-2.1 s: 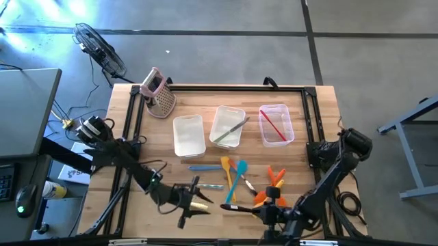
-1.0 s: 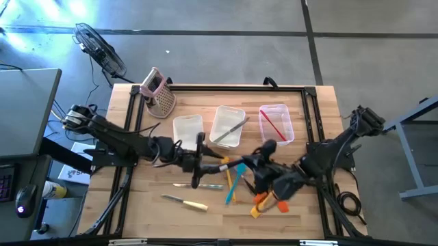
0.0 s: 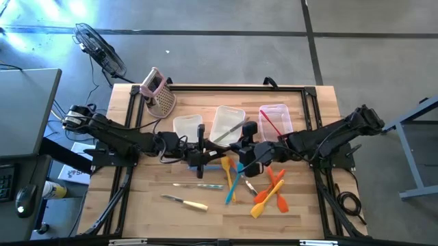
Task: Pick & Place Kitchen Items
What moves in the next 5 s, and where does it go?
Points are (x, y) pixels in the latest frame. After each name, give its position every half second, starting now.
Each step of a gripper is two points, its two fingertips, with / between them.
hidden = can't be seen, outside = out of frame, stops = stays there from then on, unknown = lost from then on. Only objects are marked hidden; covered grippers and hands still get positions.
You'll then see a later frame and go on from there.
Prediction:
black ladle spoon: (229, 148) (228, 151) (216, 161) (202, 159) (194, 149) hidden hidden hidden hidden hidden hidden
white plastic container: (189, 136) (189, 136) (189, 136) (189, 136) (189, 136) (189, 136) (189, 136) (189, 136) (189, 136) (188, 130) (187, 125)
robot's left gripper: (227, 153)/(227, 157) (226, 156)/(226, 160) (219, 165)/(219, 168) (208, 159)/(208, 163) (197, 142)/(198, 145) (194, 124)/(194, 127) (195, 124)/(196, 127) (189, 127)/(190, 130) (190, 124)/(190, 127) (191, 114)/(192, 117) (189, 105)/(190, 107)
robot's right gripper: (230, 146)/(230, 144) (229, 150)/(230, 140) (235, 148)/(239, 139) (232, 167)/(236, 158) (225, 192)/(229, 182) (227, 204)/(230, 194) (231, 216)/(233, 205) (231, 216)/(233, 204) (230, 214)/(232, 203) (230, 214)/(232, 202) (230, 209)/(232, 197)

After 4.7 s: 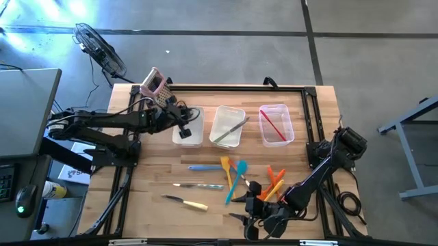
robot's left gripper: (192, 110)/(193, 113) (189, 105)/(190, 108) (187, 105)/(190, 111) (185, 115)/(187, 121) (182, 120)/(183, 126) (184, 104)/(187, 110) (200, 140)/(198, 147) (198, 172)/(195, 179) (208, 178)/(206, 186) (212, 183)/(210, 190) (216, 185)/(214, 192)
robot's right gripper: (229, 212)/(231, 201) (229, 208)/(232, 196) (230, 207)/(232, 196) (230, 208)/(232, 197) (230, 208)/(232, 197) (230, 206)/(232, 195) (232, 202)/(233, 191) (230, 192)/(231, 181) stops

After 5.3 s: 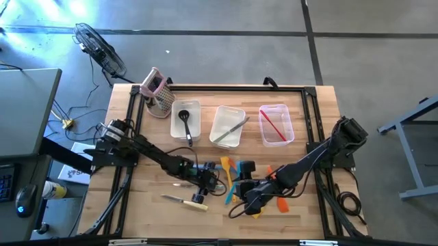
robot's left gripper: (217, 184)/(215, 190) (218, 184)/(216, 191) (218, 185)/(216, 190) (217, 187)/(216, 189) (217, 187)/(216, 189) (217, 187)/(217, 189) (217, 185)/(217, 188) (215, 176)/(214, 178) (231, 170)/(231, 172) (258, 140)/(258, 143) (259, 97)/(260, 100)
robot's right gripper: (234, 193)/(233, 182) (234, 193)/(233, 183) (234, 193)/(233, 183) (234, 193)/(233, 183) (234, 193)/(233, 183) (234, 193)/(233, 183) (235, 194)/(234, 183) (239, 192)/(239, 181) (251, 193)/(251, 181) (261, 201)/(262, 189) (275, 204)/(276, 192)

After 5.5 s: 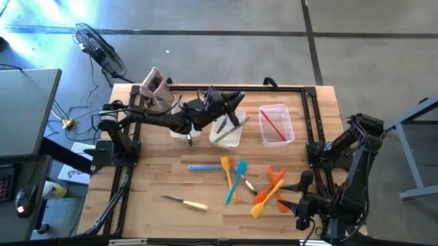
knife with patterned teal handle: (227, 115) (226, 118) (226, 119) (225, 120) (226, 121) (228, 123) (230, 125) stops
robot's left gripper: (243, 93)/(245, 95) (238, 95)/(240, 96) (238, 97)/(240, 98) (238, 100)/(239, 101) (239, 104)/(240, 105) (239, 105)/(242, 108) (250, 109)/(251, 113) (248, 143)/(248, 148) (234, 177)/(233, 182) (220, 196)/(220, 201) (209, 206)/(209, 211)
robot's right gripper: (279, 199)/(280, 188) (280, 194)/(281, 183) (282, 193)/(283, 182) (281, 188)/(282, 178) (281, 188)/(282, 178) (281, 188)/(282, 178) (281, 188)/(283, 178) (279, 188)/(282, 177) (270, 195)/(273, 183) (260, 215)/(263, 203) (251, 226)/(253, 215)

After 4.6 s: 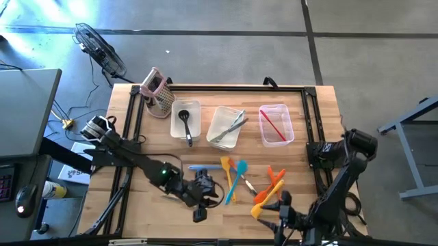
yellow silicone spatula: (267, 200) (267, 200) (267, 200) (267, 200) (267, 200) (267, 200) (268, 200) (269, 201) (265, 193) (262, 175) (276, 129)
robot's left gripper: (219, 198)/(219, 203) (207, 206)/(207, 212) (202, 201)/(202, 207) (209, 185)/(209, 191) (212, 178)/(214, 182) (218, 178)/(219, 182) (220, 175)/(222, 179) (225, 183)/(227, 187) (230, 185)/(231, 190) (236, 189)/(235, 195) (228, 137)/(229, 142)
robot's right gripper: (258, 219)/(260, 207) (248, 227)/(250, 216) (260, 228)/(258, 218) (271, 205)/(267, 196) (276, 199)/(270, 191) (278, 196)/(272, 188) (278, 196)/(273, 190) (275, 193)/(274, 191) (270, 188)/(269, 187) (267, 175)/(266, 173) (283, 125)/(284, 124)

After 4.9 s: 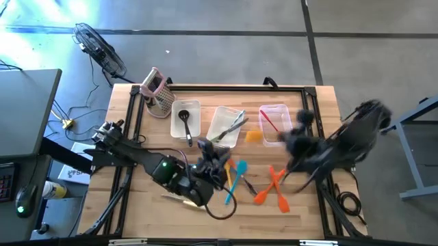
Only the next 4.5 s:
yellow silicone spatula: (271, 137) (297, 100) (282, 100) (273, 107) (268, 115) (271, 120) (274, 124) (277, 127) stops
robot's left gripper: (230, 148)/(231, 153) (226, 118)/(227, 123) (224, 125)/(223, 129) (211, 138)/(209, 143) (210, 153)/(207, 158) (216, 160)/(213, 165) (231, 162)/(229, 168) (244, 179)/(243, 185) (248, 183)/(249, 190) (250, 184)/(253, 190)
robot's right gripper: (276, 136)/(277, 135) (292, 104)/(293, 103) (279, 107)/(280, 107) (271, 116)/(273, 115) (270, 124)/(271, 123) (275, 128)/(276, 127) (279, 130)/(280, 130) (280, 134)/(284, 130) (278, 134)/(283, 128) (272, 132)/(276, 126)

